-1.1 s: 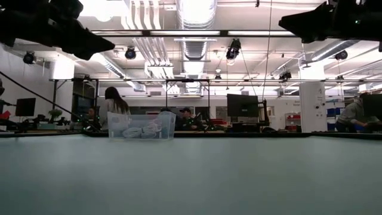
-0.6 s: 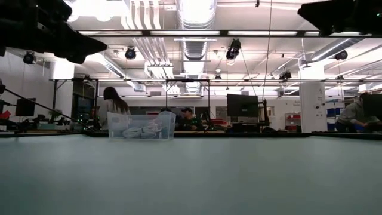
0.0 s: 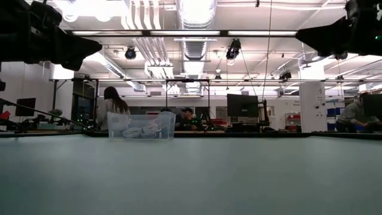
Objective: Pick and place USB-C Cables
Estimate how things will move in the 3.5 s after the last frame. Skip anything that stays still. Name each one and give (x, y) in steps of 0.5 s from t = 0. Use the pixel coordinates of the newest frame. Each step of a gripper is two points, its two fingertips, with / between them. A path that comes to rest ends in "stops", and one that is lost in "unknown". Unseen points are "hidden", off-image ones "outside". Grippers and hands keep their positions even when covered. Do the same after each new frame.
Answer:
robot's left gripper: (100, 50)/(98, 49) (99, 50)/(97, 49) (101, 56)/(99, 55) (102, 61)/(100, 60) (102, 65)/(100, 65) (103, 69)/(101, 68) stops
robot's right gripper: (296, 39)/(293, 41) (297, 45)/(293, 47) (296, 52)/(292, 57) (301, 49)/(296, 53) (294, 69)/(296, 72) stops

